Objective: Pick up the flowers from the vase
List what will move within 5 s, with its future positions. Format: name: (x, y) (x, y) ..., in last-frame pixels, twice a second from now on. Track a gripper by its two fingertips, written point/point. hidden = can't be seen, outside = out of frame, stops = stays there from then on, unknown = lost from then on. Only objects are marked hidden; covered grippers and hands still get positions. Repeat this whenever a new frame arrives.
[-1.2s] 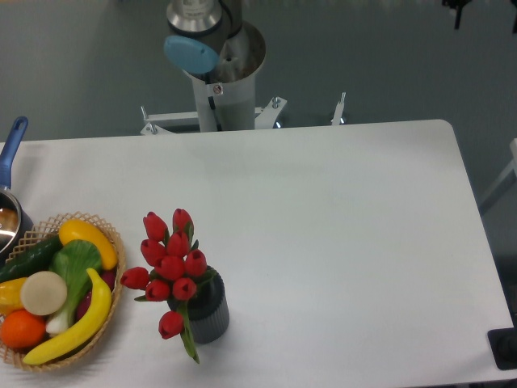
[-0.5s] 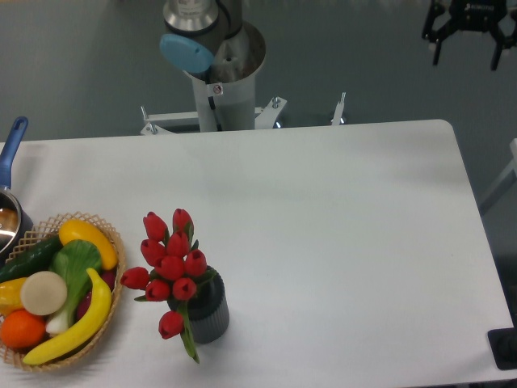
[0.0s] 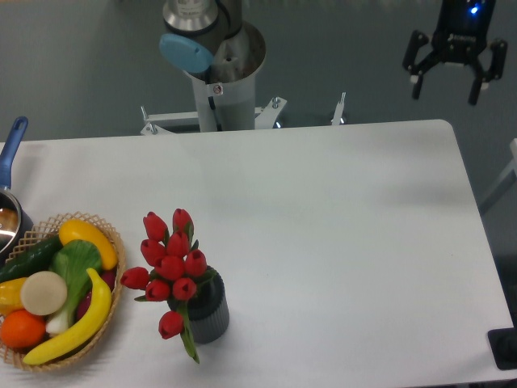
gripper: (468, 103)/(415, 98) (421, 156)/(369, 144) (371, 185)/(320, 163) (303, 231)/(261, 200) (260, 254)/(225, 217) (235, 279)/(204, 240) (220, 293)/(190, 252) (206, 299)/(178, 257) (207, 301)/(180, 259) (188, 297)/(169, 266) (185, 289)/(176, 275)

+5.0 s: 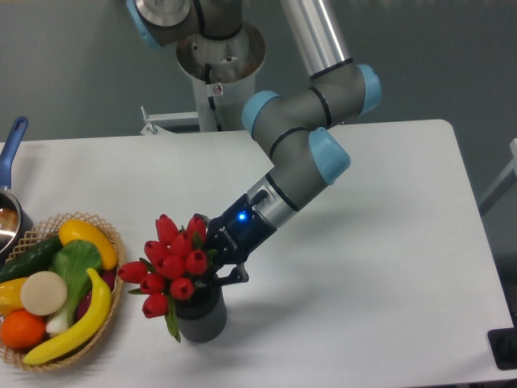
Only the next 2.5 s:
red tulip bouquet: (170, 268) (180, 251) (187, 231) (182, 202) (194, 158) (385, 116)
gripper: (185, 289)/(176, 275) (195, 278)/(184, 264) (195, 259)/(182, 244) (189, 239)/(174, 223) (194, 201)/(175, 185) (369, 159)/(346, 151)

